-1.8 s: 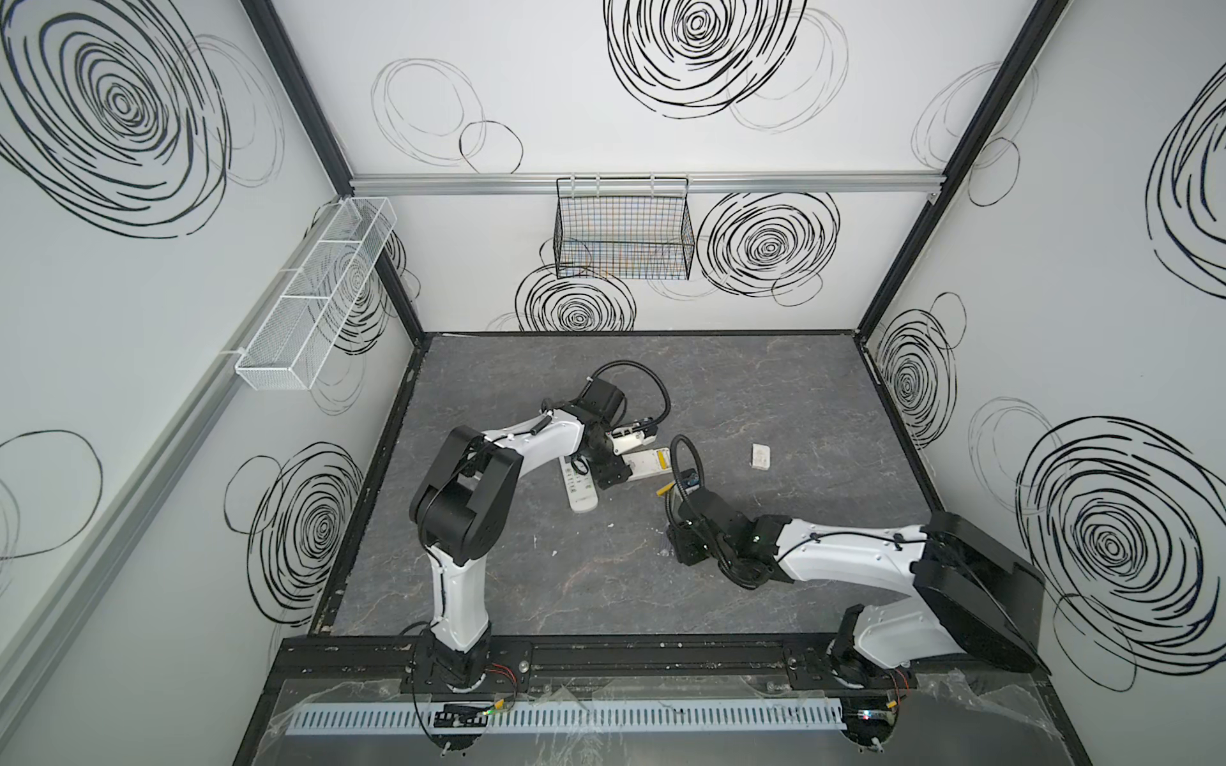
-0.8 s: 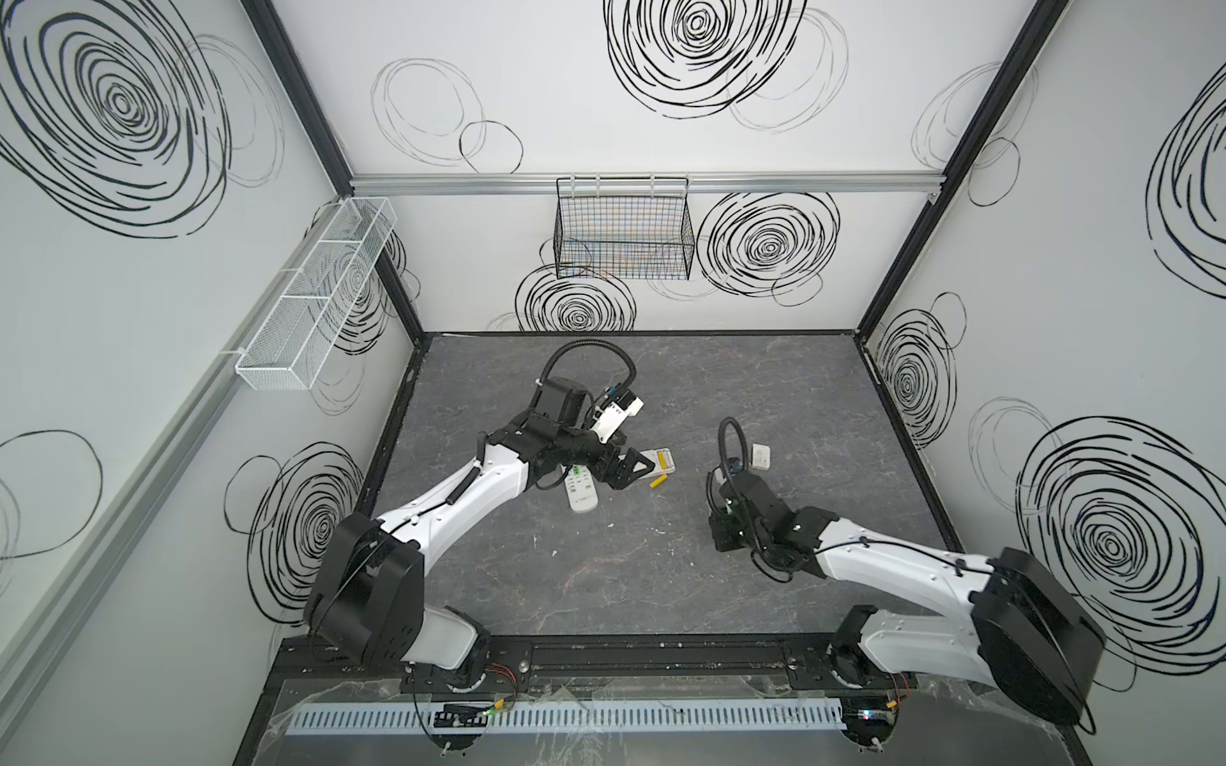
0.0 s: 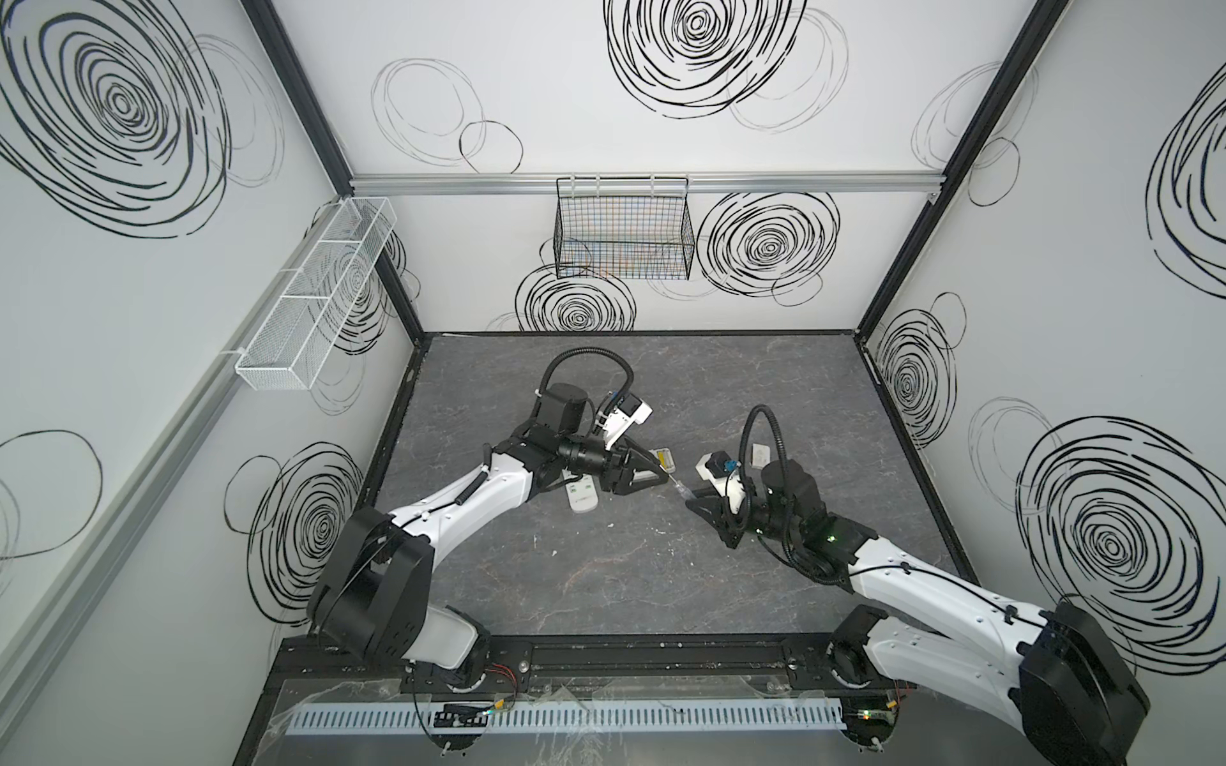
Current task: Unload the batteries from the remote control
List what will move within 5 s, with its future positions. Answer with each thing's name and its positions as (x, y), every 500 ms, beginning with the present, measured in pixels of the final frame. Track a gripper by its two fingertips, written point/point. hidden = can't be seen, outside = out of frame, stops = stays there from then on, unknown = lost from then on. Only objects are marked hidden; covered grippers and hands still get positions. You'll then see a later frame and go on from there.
clear-handled screwdriver: (676, 483) (682, 471) (675, 483) (670, 489) (658, 468) (650, 446) (652, 443) (653, 444) (652, 446) (667, 441) (687, 450)
robot's left gripper: (659, 464)/(667, 478) (656, 464)/(666, 478) (652, 462)/(661, 472) (658, 465)/(659, 466) (638, 438)/(639, 438) (633, 420)/(634, 420) (637, 421)/(637, 421) (634, 419)/(634, 420) (633, 419)/(633, 420) (612, 406)/(617, 407) (607, 415)/(623, 417)
robot's right gripper: (687, 503)/(691, 497) (693, 492)/(697, 485) (683, 502)/(687, 494) (681, 507)/(685, 499) (681, 492)/(701, 465) (684, 450)/(697, 438) (664, 446)/(665, 442) (661, 439)/(656, 443) (656, 443)/(653, 448) (679, 431)/(680, 431) (691, 456)/(695, 450)

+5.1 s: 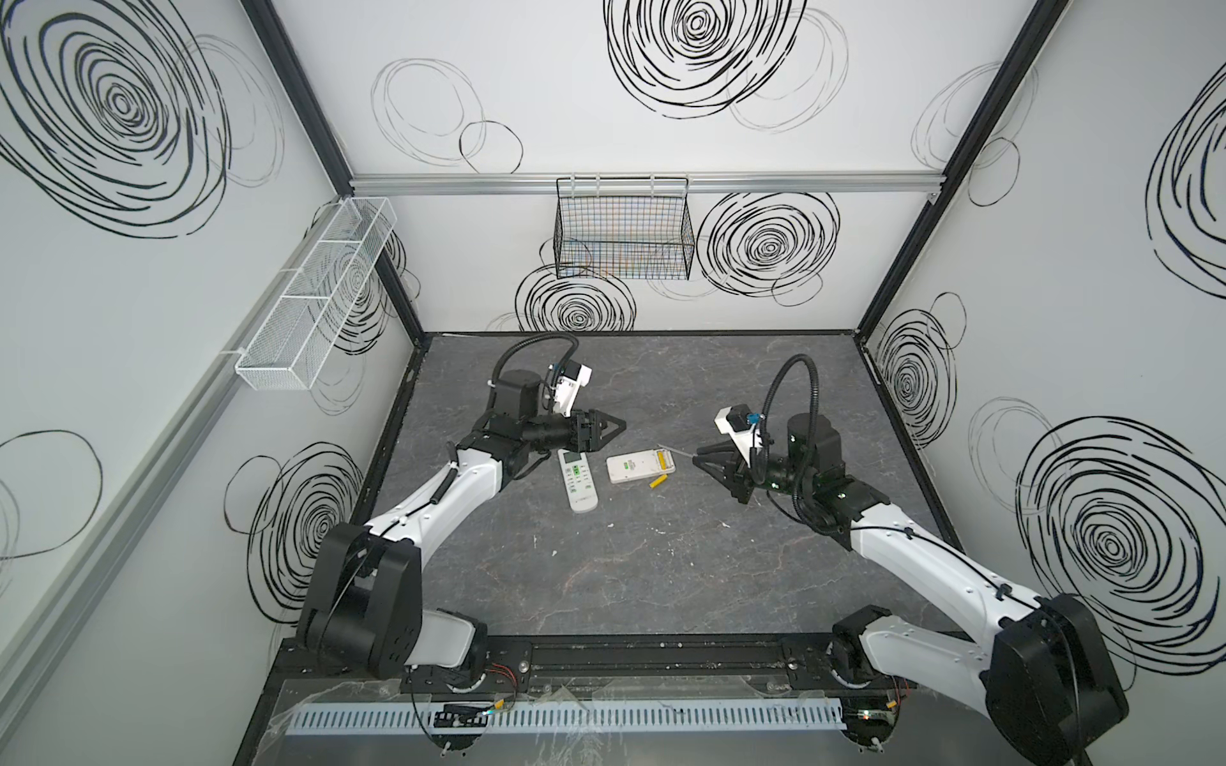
clear-handled screwdriver: (690, 456) (698, 449) (692, 453) (692, 460) (695, 463) (697, 465) (708, 453) (711, 468) (739, 437) stops
yellow battery: (663, 460) (663, 460) (663, 460) (665, 462) (668, 465) (679, 523) (659, 575) (632, 603) (616, 621) (633, 619) hidden
robot's left gripper: (607, 423)/(625, 426) (602, 462)/(631, 461) (609, 468)/(636, 466) (612, 464)/(637, 464) (615, 462)/(634, 463) (616, 461)/(635, 462) (615, 460)/(641, 461) (619, 454)/(639, 482) (616, 576)/(600, 615) (643, 590)/(631, 617) (652, 573)/(649, 581)
robot's right gripper: (694, 460)/(698, 453) (698, 450)/(702, 446) (694, 454)/(699, 452) (693, 462)/(698, 460) (696, 465)/(700, 464) (699, 466)/(702, 465) (710, 456)/(713, 455) (710, 479)/(714, 472) (746, 443)/(752, 438) stops

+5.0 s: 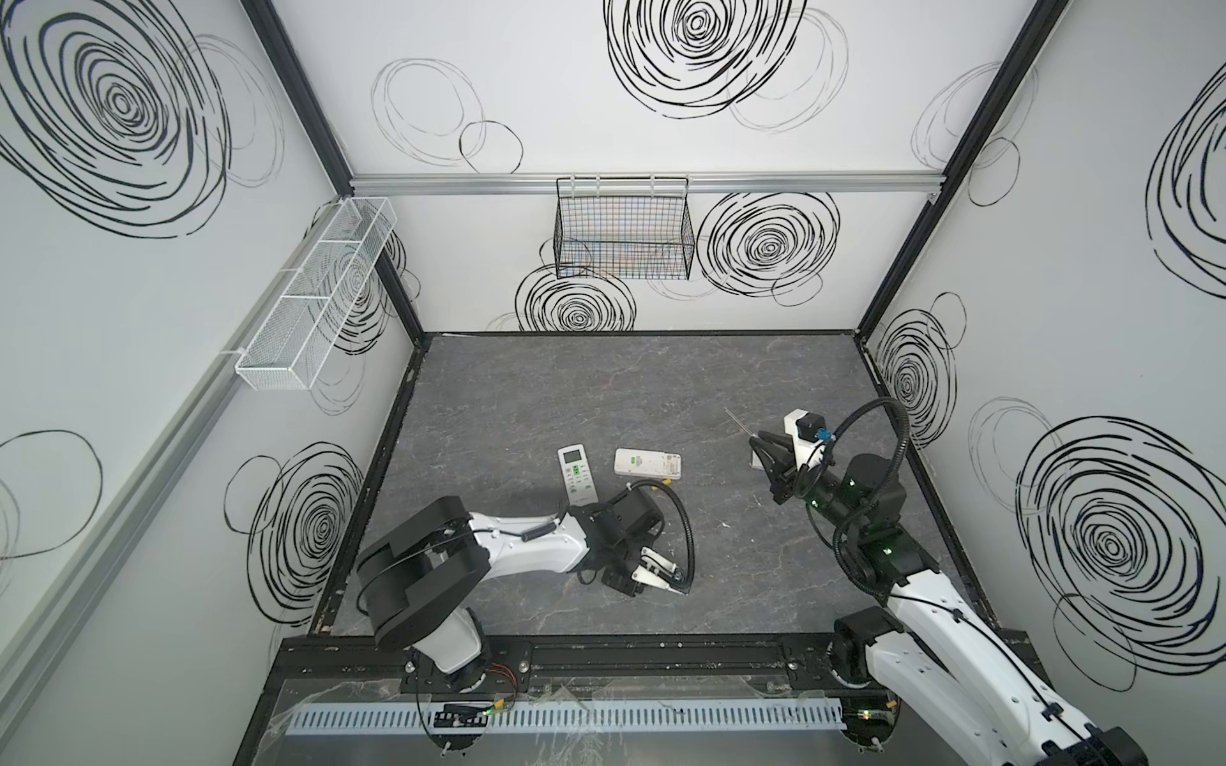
clear-handled screwdriver: (747, 431) (749, 427) (749, 427) (744, 453) (738, 477) (739, 498) (738, 516) (724, 508) (728, 517) hidden hidden
white remote with display: (579, 479) (579, 479) (579, 479) (579, 479) (579, 479) (580, 481) (580, 479) (579, 425) (580, 373) (606, 389) (617, 392)
robot's left gripper: (653, 569)/(651, 576) (669, 504)/(667, 517) (651, 460)/(665, 493) (564, 452)/(603, 461) (554, 462)/(597, 464) (561, 465)/(594, 466) (573, 466)/(597, 468) (568, 410)/(592, 406) (570, 365)/(581, 352) (601, 383)/(608, 369) (606, 383)/(613, 369)
robot's right gripper: (751, 440)/(758, 435) (754, 438)/(761, 434) (755, 437)/(762, 433) (747, 462)/(754, 460) (738, 478)/(745, 478) (741, 489)/(747, 489) (738, 493)/(754, 494) (734, 465)/(756, 466) (679, 437)/(699, 431) (616, 435)/(641, 422) (615, 422)/(624, 418)

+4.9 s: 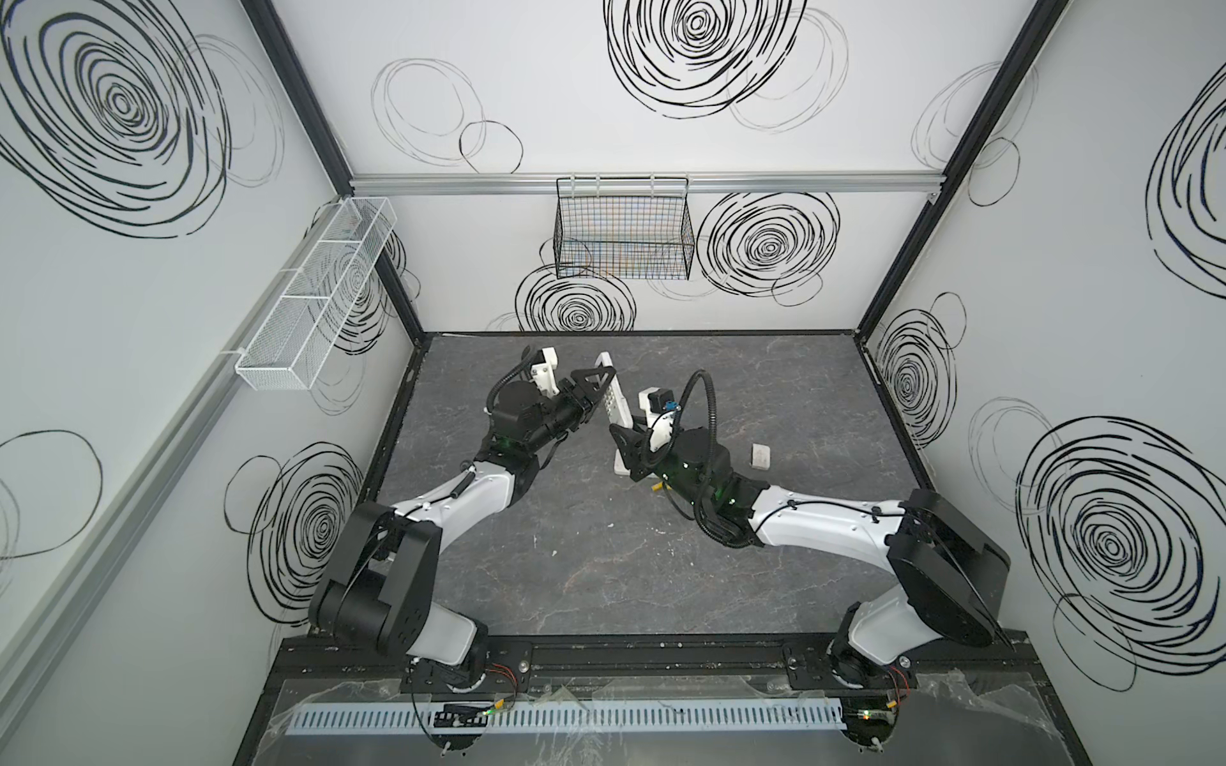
white remote with display: (615, 393) (623, 391) (666, 393) (694, 403) (689, 425) (682, 437) (675, 449) (663, 447) (645, 437) (591, 406) (588, 402)
white battery cover: hidden hidden hidden hidden (708, 446) (701, 458) (694, 470) (682, 469) (670, 467) hidden (705, 473)
robot's left gripper: (606, 384)/(613, 370) (604, 388)/(617, 369) (561, 351)/(580, 333) (557, 373)/(587, 366) (611, 401)/(632, 402) (637, 424)/(657, 424) (646, 426)/(660, 423) (646, 427)/(653, 424) (627, 412)/(631, 409) (570, 388)/(571, 385) (567, 384)/(569, 381)
robot's right gripper: (612, 425)/(629, 417) (627, 419)/(634, 416) (700, 417)/(708, 414) (712, 433)/(719, 427) (710, 456)/(715, 450) (705, 461)/(709, 456) (696, 471)/(700, 466) (683, 469)/(687, 464) (673, 480)/(685, 464) (663, 433)/(690, 420) (672, 415)/(693, 414)

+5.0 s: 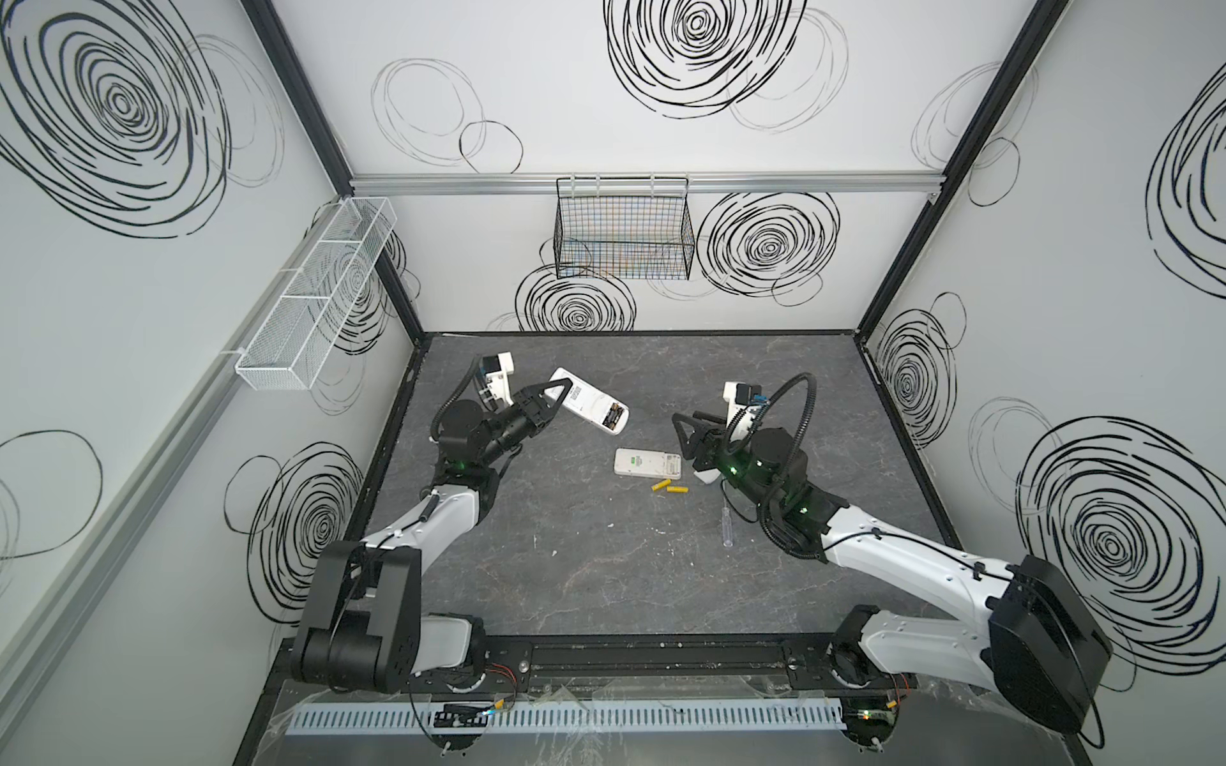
clear-handled screwdriver: (726, 521) (726, 521) (726, 521) (726, 521) (726, 523) (730, 521) (742, 502) (736, 478) (702, 463) (675, 481) (664, 494)
white remote with display: (588, 402) (580, 432) (570, 463) (577, 488) (584, 496) stops
robot's left gripper: (567, 384)/(569, 381) (566, 400)/(568, 397) (549, 448)/(552, 443) (559, 474)/(563, 469) (564, 485)/(571, 477) (552, 496)/(572, 474) (531, 486)/(559, 457) (547, 398)/(579, 387) (615, 417)/(641, 429) (648, 448)/(665, 472) (656, 459)/(663, 471)
robot's right gripper: (674, 415)/(695, 415) (694, 436)/(716, 437) (723, 479)/(747, 481) (725, 510)/(747, 512) (719, 531)/(741, 531) (735, 529)/(743, 530) (749, 512)/(758, 514) (737, 474)/(744, 474) (714, 478)/(719, 474) (685, 514)/(689, 507) (675, 519)/(677, 512)

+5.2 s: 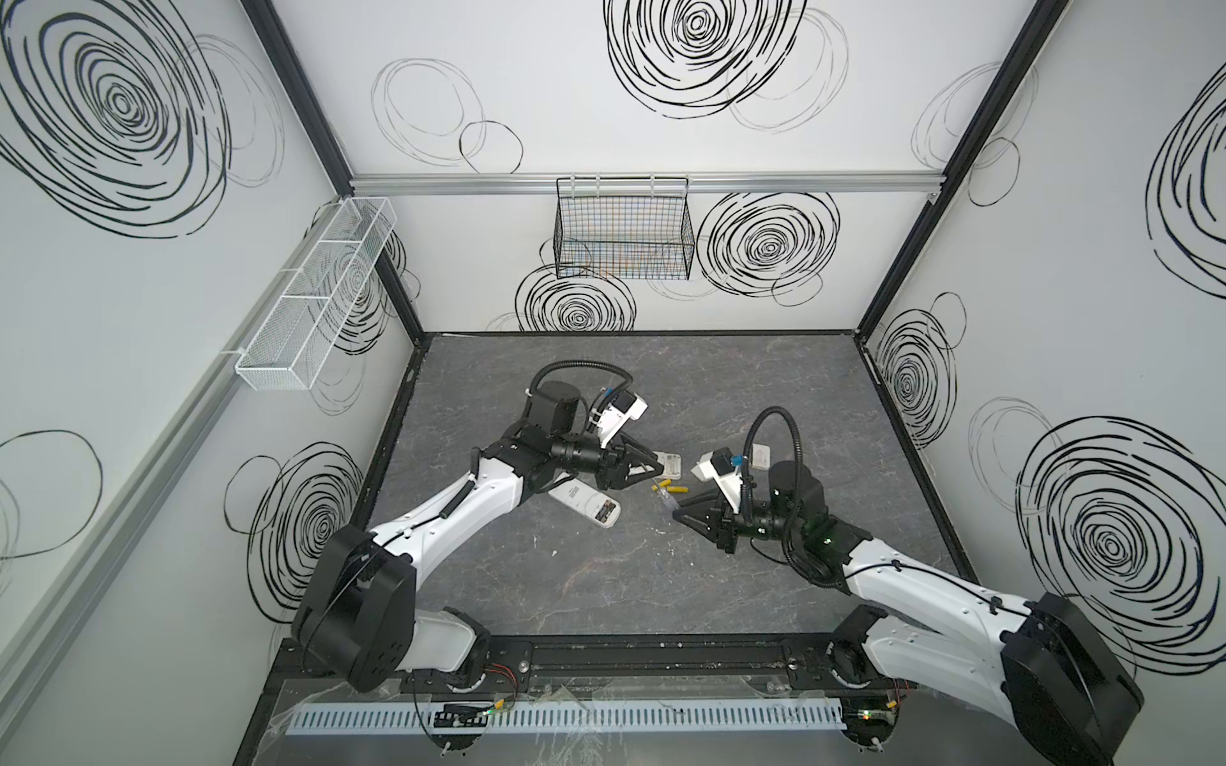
clear-handled screwdriver: (663, 492) (662, 486) (654, 464) (640, 436) (640, 433) (639, 430) (654, 434) (659, 463) (651, 484) (645, 490) (640, 494)
robot's left gripper: (657, 459)/(663, 470) (661, 467)/(661, 468) (631, 433)/(632, 433) (629, 413)/(629, 412) (630, 412)/(630, 412) (631, 412)/(631, 412) (604, 388)/(612, 384) (537, 399)/(571, 399) (542, 465)/(578, 483) (545, 476)/(581, 494) (550, 482)/(584, 502)
robot's right gripper: (674, 513)/(677, 507) (673, 510)/(675, 504) (690, 477)/(702, 460) (682, 446)/(688, 434) (650, 440)/(653, 429) (642, 436)/(643, 431) (655, 435)/(657, 430) (669, 468)/(673, 463) (639, 492)/(643, 488) stops

